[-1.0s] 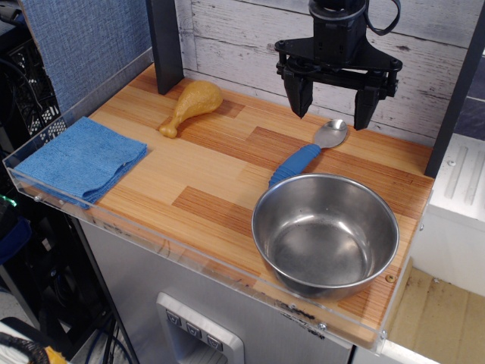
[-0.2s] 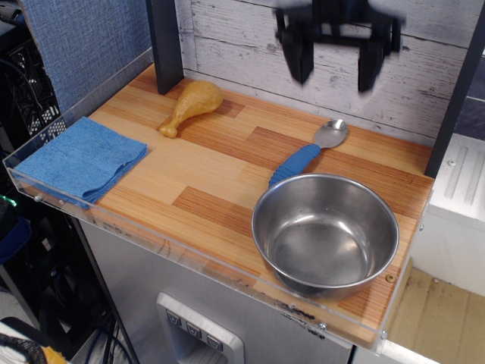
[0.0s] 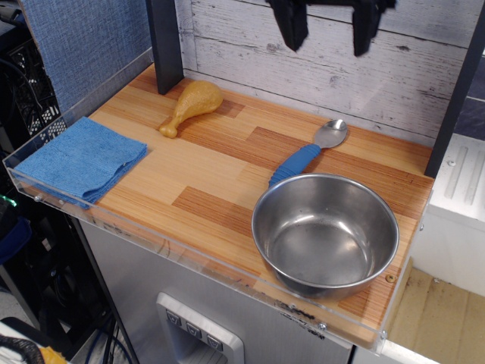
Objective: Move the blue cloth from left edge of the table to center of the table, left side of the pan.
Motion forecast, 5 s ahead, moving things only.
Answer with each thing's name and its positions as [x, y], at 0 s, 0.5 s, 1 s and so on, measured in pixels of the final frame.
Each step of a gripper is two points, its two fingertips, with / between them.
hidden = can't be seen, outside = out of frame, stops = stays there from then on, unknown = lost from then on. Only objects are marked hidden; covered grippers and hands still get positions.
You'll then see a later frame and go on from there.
folded blue cloth: [81, 161] [81, 161] [81, 161] [81, 161] [81, 161] [81, 161] [81, 161] [90, 166] [132, 187] [164, 198] [196, 210]
black robot gripper: [295, 50]/[359, 55] [215, 27]/[273, 33] [122, 13]/[171, 17] [79, 58]/[123, 68] [47, 101]/[86, 113] [50, 133]/[88, 146] [73, 158]/[110, 171] [84, 160]/[120, 178] [126, 183]/[164, 201] [157, 196]/[200, 211] [189, 210]/[236, 221]

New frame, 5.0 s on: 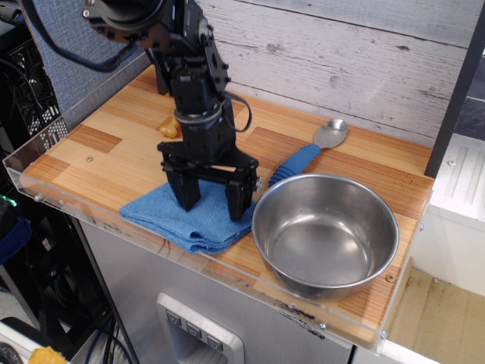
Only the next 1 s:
folded blue cloth: [196, 210] [194, 202] [192, 198]
black robot gripper: [189, 210]/[236, 221] [186, 192]/[233, 201] [195, 141]/[246, 149]

